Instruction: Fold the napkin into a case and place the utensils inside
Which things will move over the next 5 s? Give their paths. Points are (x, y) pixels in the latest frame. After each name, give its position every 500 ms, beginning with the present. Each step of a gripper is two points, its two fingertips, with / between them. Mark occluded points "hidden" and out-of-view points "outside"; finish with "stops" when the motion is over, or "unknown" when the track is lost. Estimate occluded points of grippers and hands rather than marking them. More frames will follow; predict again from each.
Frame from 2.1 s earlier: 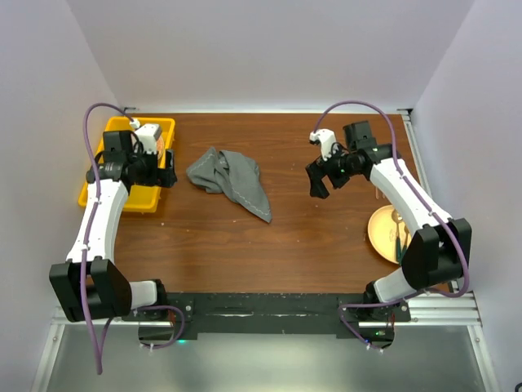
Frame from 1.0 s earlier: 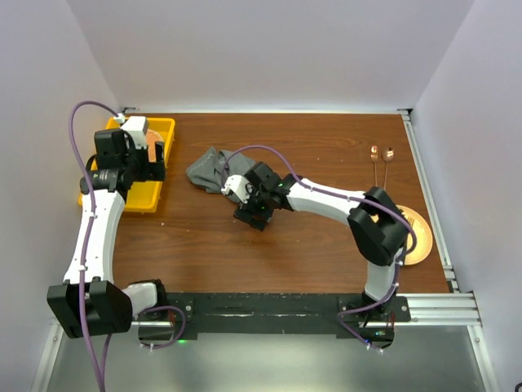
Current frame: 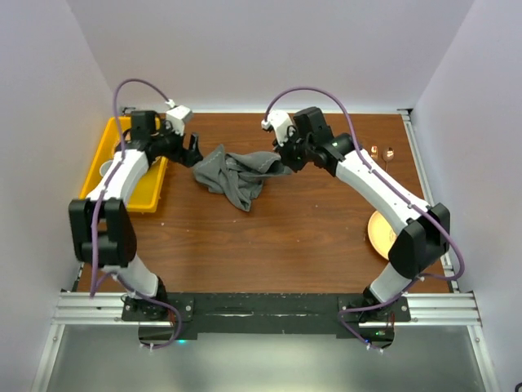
gray cloth napkin: (241, 175) (241, 175) (250, 174) (260, 173) (261, 175) (261, 175) (258, 192) (256, 214) (254, 223) (254, 224) (252, 214)
robot's left gripper: (183, 148)/(202, 157) (209, 145)/(224, 154) (224, 159)/(224, 159) (205, 232)/(205, 233) (224, 144)/(235, 157) (236, 161)/(237, 162) (225, 184)/(225, 184) (211, 224)/(210, 242) (232, 194)/(233, 214) (243, 189)/(242, 205) (241, 181)/(241, 181)
robot's right gripper: (283, 162)/(283, 162) (293, 164)/(293, 164) (304, 151)/(304, 151) (305, 135)/(305, 135) (305, 147)/(305, 147) (305, 148)/(305, 148) (307, 146)/(307, 145) (305, 146)/(305, 146) (303, 151)/(303, 151) stops

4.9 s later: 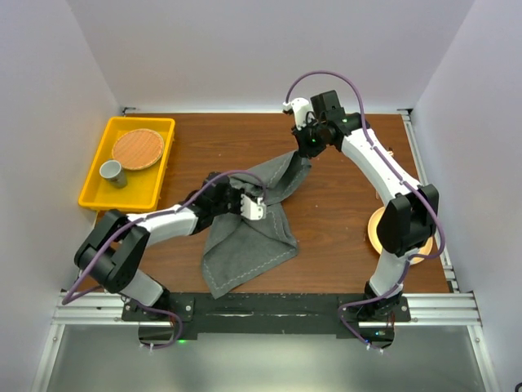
gray cloth napkin: (254, 224) (245, 183) (241, 153) (257, 158) (259, 186) (256, 211) (256, 215) stops
robot's left gripper: (242, 191)/(242, 191) (195, 107)/(195, 107) (181, 83)/(181, 83) (152, 108)/(152, 108) (151, 108)/(151, 108) (194, 131)/(194, 131) (192, 126)/(205, 133) (201, 175)/(209, 183) (204, 202)/(209, 207) (203, 205)/(207, 208) (190, 247)/(191, 251)
robot's right gripper: (302, 154)/(302, 153) (309, 144)/(309, 144) (324, 88)/(324, 88) (371, 110)/(372, 110) (380, 110)/(380, 110) (325, 132)/(325, 132) (312, 128)/(327, 111) (313, 196)/(324, 184) (323, 218)/(329, 211) (328, 213)/(333, 206) (334, 262)/(333, 254)

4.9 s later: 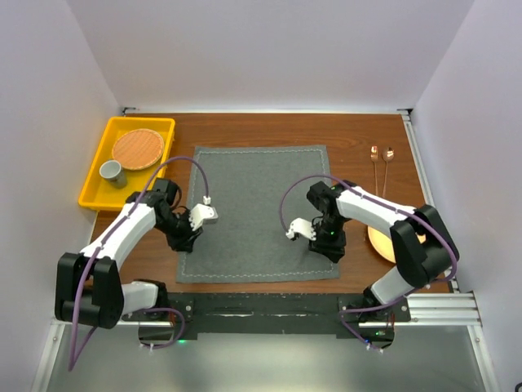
robot's left gripper: (190, 246)/(192, 250) (186, 254)/(187, 257) (183, 256)/(183, 256) (185, 243)/(187, 252) (190, 129)/(212, 147) (182, 117)/(203, 122) (188, 127)/(204, 132) (189, 130)/(203, 134) (191, 141)/(201, 145) (200, 146)/(200, 146) (201, 138)/(201, 138)
robot's right gripper: (334, 261)/(333, 254) (324, 265)/(323, 259) (330, 265)/(328, 259) (327, 265)/(323, 252) (308, 140)/(329, 121) (315, 128)/(335, 121) (322, 143)/(334, 140) (324, 146)/(328, 145) (323, 146)/(323, 146) (323, 145)/(323, 145) (323, 137)/(323, 137)

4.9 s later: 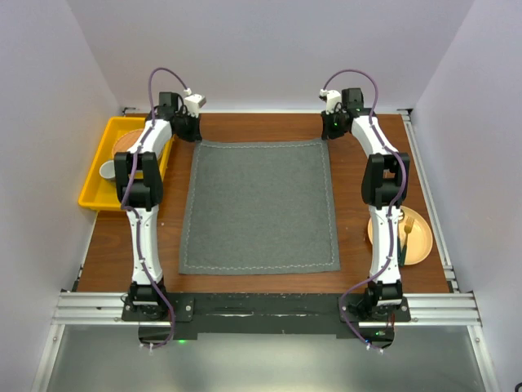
gray cloth napkin: (260, 208) (260, 217) (259, 224) (260, 212) (259, 209) (259, 214) (259, 216) stops
robot's left gripper: (201, 138)/(201, 138) (196, 147)/(196, 147) (192, 201)/(192, 201) (195, 199)/(195, 199) (192, 187)/(192, 187) (188, 220)/(188, 220) (190, 230)/(190, 230) (185, 226)/(185, 226) (188, 244)/(188, 244) (186, 236)/(186, 236) (185, 243)/(185, 243)
robot's right gripper: (323, 137)/(323, 137) (328, 143)/(328, 143) (321, 191)/(321, 191) (317, 183)/(317, 183) (325, 175)/(325, 175) (329, 207)/(329, 207) (328, 209)/(328, 209) (333, 208)/(333, 208) (327, 225)/(327, 225) (330, 223)/(330, 223) (329, 228)/(329, 228)

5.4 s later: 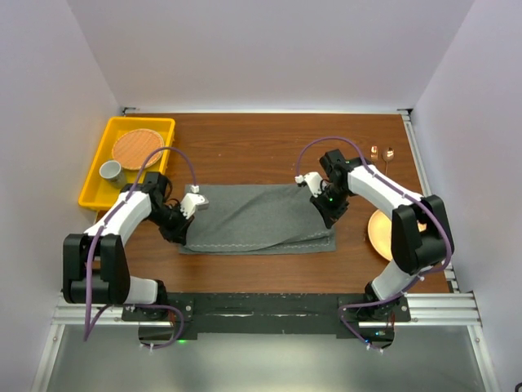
gray cloth napkin: (258, 220) (258, 220) (258, 220) (258, 220) (258, 220) (260, 219) (264, 217) stops
robot's left gripper: (185, 243)/(185, 243) (185, 242)/(185, 242) (185, 243)/(185, 243) (183, 238)/(189, 249) (187, 178)/(205, 195) (194, 189)/(214, 202) (196, 182)/(216, 193) (199, 112)/(223, 128) (249, 172)/(264, 170) (251, 181)/(262, 171) (220, 177)/(230, 164)
robot's right gripper: (328, 226)/(328, 226) (328, 226)/(328, 226) (329, 227)/(329, 227) (325, 232)/(332, 225) (296, 203)/(311, 191) (304, 216)/(320, 206) (313, 211)/(330, 203) (298, 123)/(317, 114) (260, 179)/(273, 186) (261, 181)/(272, 191) (264, 183)/(275, 192)

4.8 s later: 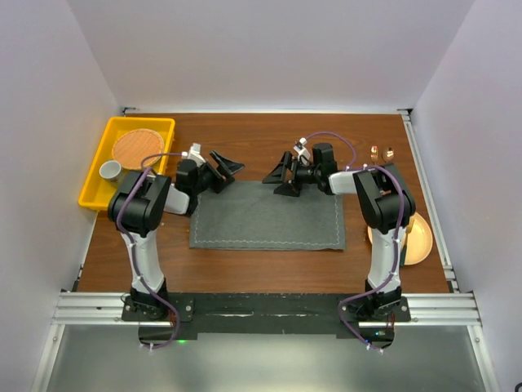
robot's left gripper: (233, 178)/(243, 166) (218, 177)/(229, 165) (219, 177)/(230, 167) (219, 182)/(231, 171) (218, 182)/(230, 171) (218, 182)/(231, 171) (219, 172)/(233, 164) (214, 175)/(228, 165) (213, 167)/(229, 160) (227, 173)/(243, 188) (230, 211)/(234, 215)
robot's right gripper: (264, 182)/(274, 192) (264, 183)/(275, 192) (245, 173)/(254, 183) (251, 173)/(258, 185) (287, 172)/(295, 183) (315, 175)/(322, 184) (304, 173)/(312, 178) (302, 183)/(311, 187) (303, 186)/(313, 188) (313, 176)/(321, 175) (323, 193)/(326, 192)

